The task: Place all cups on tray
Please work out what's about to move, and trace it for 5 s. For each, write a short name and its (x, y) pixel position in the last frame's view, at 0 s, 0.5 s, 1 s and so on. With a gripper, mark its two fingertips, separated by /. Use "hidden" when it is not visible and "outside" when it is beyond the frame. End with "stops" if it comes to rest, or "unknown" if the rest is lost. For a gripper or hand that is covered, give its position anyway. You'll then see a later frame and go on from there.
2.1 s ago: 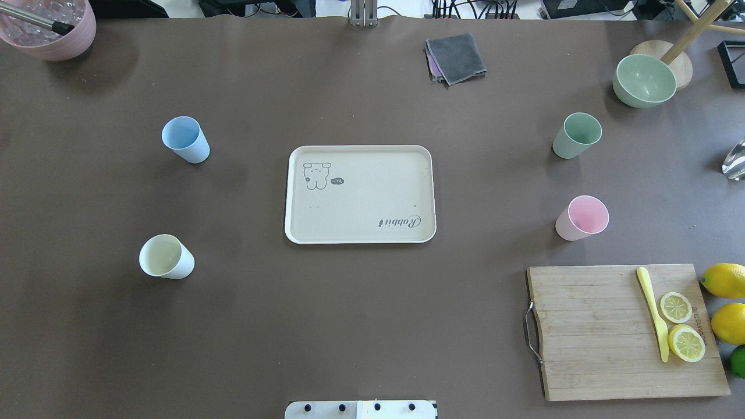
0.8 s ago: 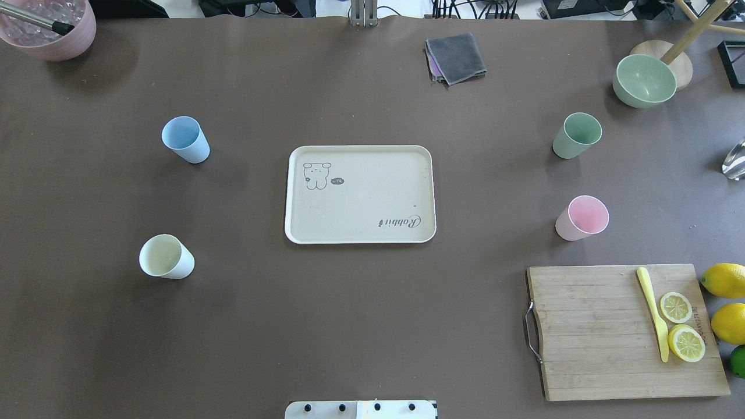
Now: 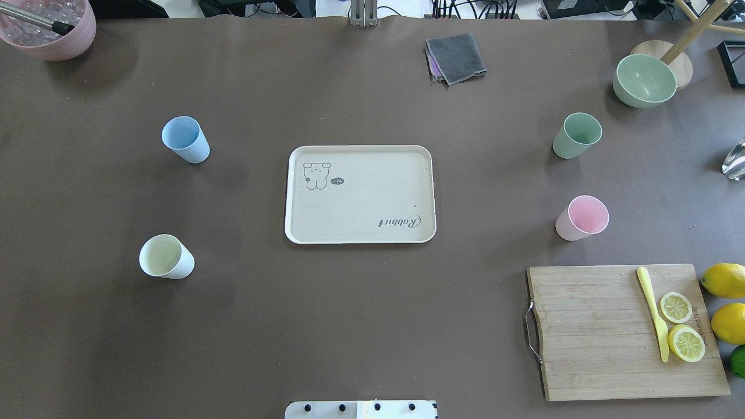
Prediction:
pink cup: (582, 218) (582, 218) (582, 218) (582, 218) (582, 218) (582, 218) (582, 218) (582, 218) (581, 217) (577, 216) (563, 205)
robot's left gripper: outside outside outside outside (7, 183)/(50, 185) (86, 214)/(128, 216) (111, 223)/(153, 226) (115, 224)/(157, 226) (124, 235)/(166, 236) (122, 246)/(164, 249) (125, 250)/(161, 251)
robot's right gripper: outside outside outside outside (714, 175)/outside (646, 194)/(681, 183) (606, 204)/(640, 195) (593, 203)/(621, 196) (587, 211)/(612, 205) (593, 212)/(594, 211) (580, 203)/(581, 203)

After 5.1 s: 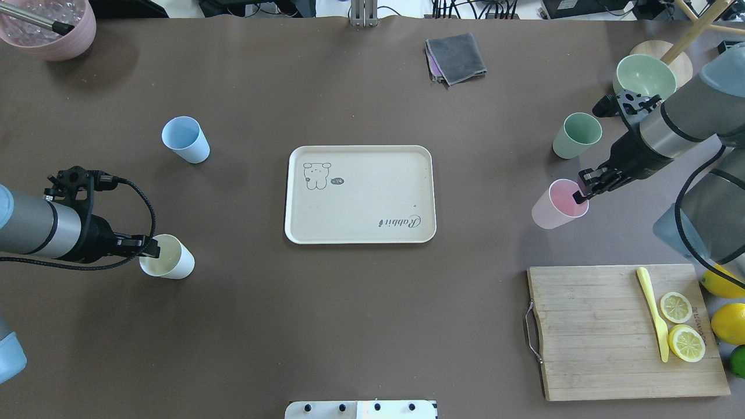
cream cup: (166, 257) (177, 254) (229, 232) (272, 212) (285, 207) (298, 202) (306, 199) stops
pink cup: (561, 204) (504, 193) (456, 196) (436, 198) (431, 199) (425, 200) stops
green cup: (577, 135) hidden hidden hidden hidden hidden (577, 135) (577, 135) (577, 135) (577, 135) (541, 124)
robot's left gripper: (128, 250)/(160, 252) (156, 252)/(162, 253) (207, 236)/(208, 236) (273, 201)/(274, 201) (289, 195)/(291, 195) (265, 189)/(301, 189) (192, 154)/(234, 159) (143, 125)/(186, 131) (136, 123)/(179, 128) (131, 122)/(174, 127) (133, 129)/(172, 133)
robot's right gripper: (576, 200)/(577, 200) (520, 189)/(521, 189) (469, 196)/(470, 196) (449, 197)/(450, 197) (442, 197)/(444, 197) (451, 166)/(481, 168) (539, 114)/(579, 116) (593, 106)/(631, 104) (590, 125)/(627, 123) (590, 137)/(609, 136) (563, 121)/(564, 121)

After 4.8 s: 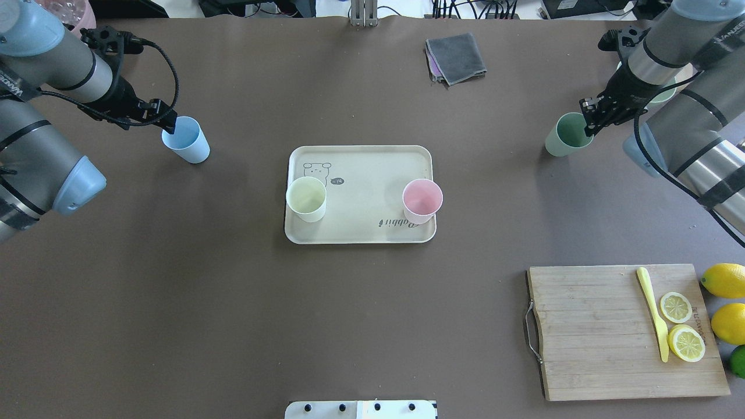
blue cup: (186, 140) (186, 140) (188, 140) (236, 147) (283, 154) (319, 159) stops
green cup: (569, 134) (507, 120) (436, 139) (429, 148) (421, 158) (416, 165) stops
robot's left gripper: (131, 125)/(172, 130) (143, 135)/(177, 139) (162, 140)/(182, 142) (206, 128)/(207, 128) (277, 144)/(278, 144) (298, 153)/(304, 153) (219, 131)/(260, 132) (97, 117)/(140, 125) outside outside outside
robot's right gripper: (585, 132)/(590, 132) (525, 120)/(526, 120) (456, 142)/(458, 142) (435, 162)/(436, 162) (423, 161)/(441, 164) (426, 140)/(468, 149) (492, 117)/(534, 125) (616, 109)/(656, 107) (741, 118)/outside outside outside

